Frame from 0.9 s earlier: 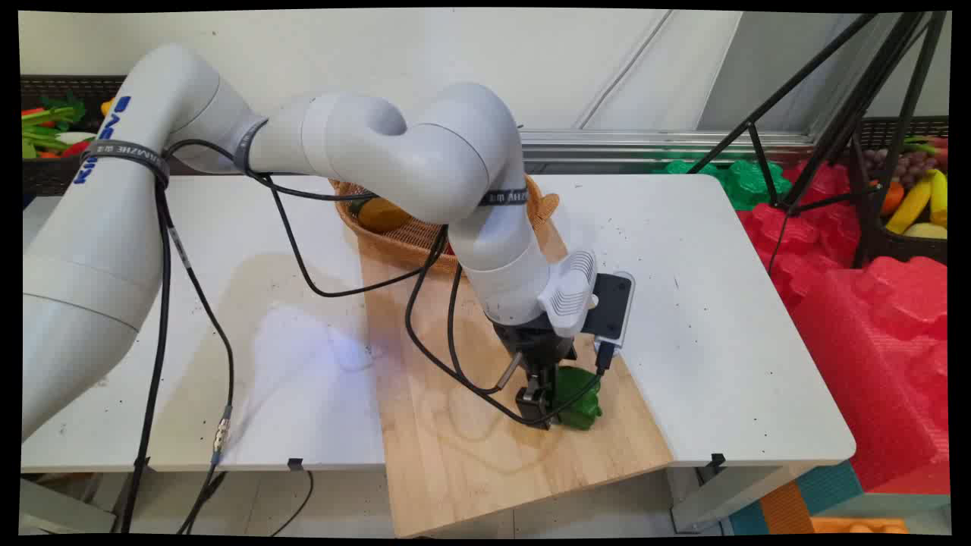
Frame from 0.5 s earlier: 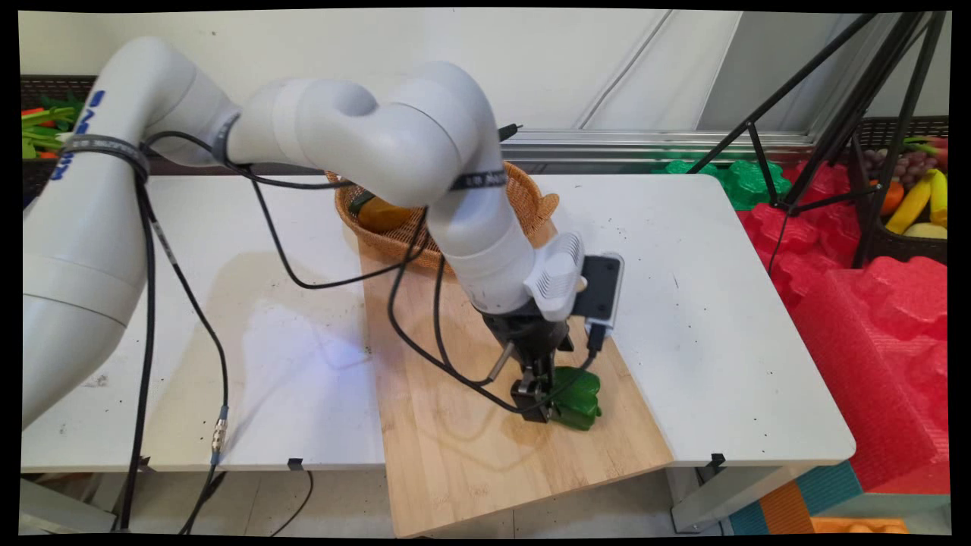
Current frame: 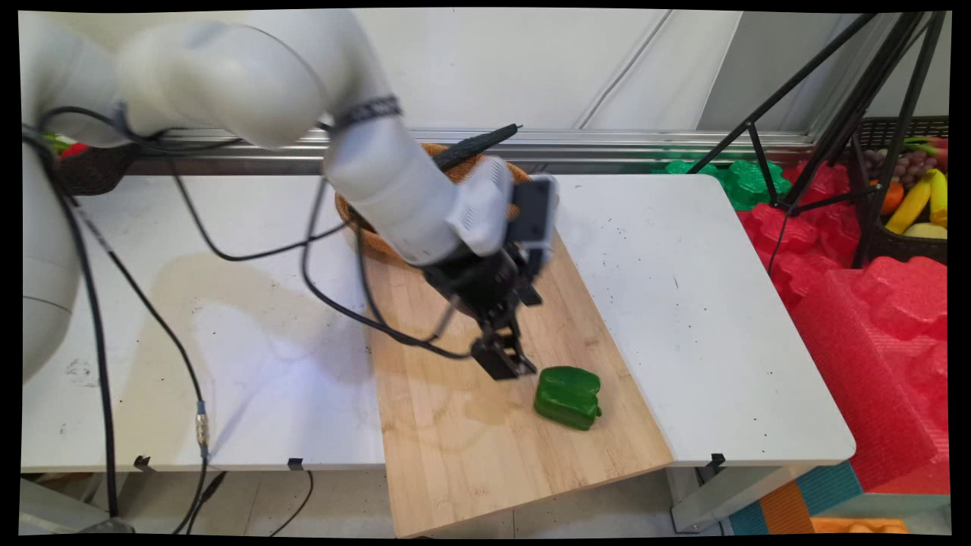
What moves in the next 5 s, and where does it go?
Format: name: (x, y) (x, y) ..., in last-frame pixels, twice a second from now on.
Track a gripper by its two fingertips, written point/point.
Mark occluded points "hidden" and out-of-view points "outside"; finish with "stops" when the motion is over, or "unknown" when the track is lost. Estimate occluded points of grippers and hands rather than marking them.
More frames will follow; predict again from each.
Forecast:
robot gripper: (534, 370)/(539, 300) (472, 311)/(466, 245) (430, 267)/(417, 206) (381, 232)/(362, 179) (360, 209)/(336, 159) (350, 187)/(321, 145) (363, 174)/(328, 153) (390, 186)/(346, 168) (416, 206)/(363, 190) (415, 219)/(361, 205) (409, 226)/(360, 213)

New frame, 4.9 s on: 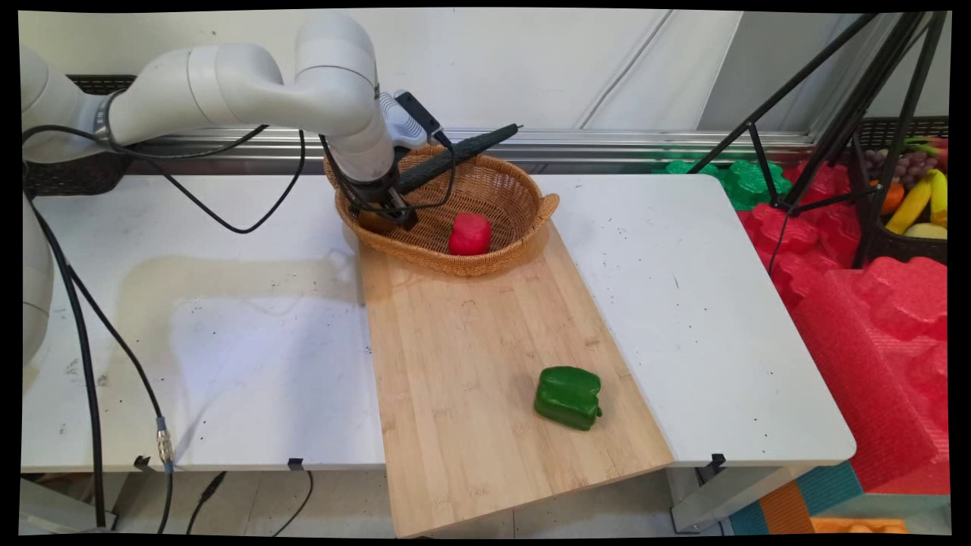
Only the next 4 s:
brown kiwi fruit: (379, 215) (381, 217) (403, 208) (427, 198) (451, 188) (456, 286) (445, 353) (447, 379) (457, 387)
robot gripper: (411, 226)/(358, 212) (403, 225)/(365, 214) (417, 219)/(387, 202) (433, 212)/(411, 189) (449, 206)/(434, 176) (450, 307)/(449, 267) (436, 373)/(442, 332) (438, 397)/(445, 358) (448, 403)/(455, 365)

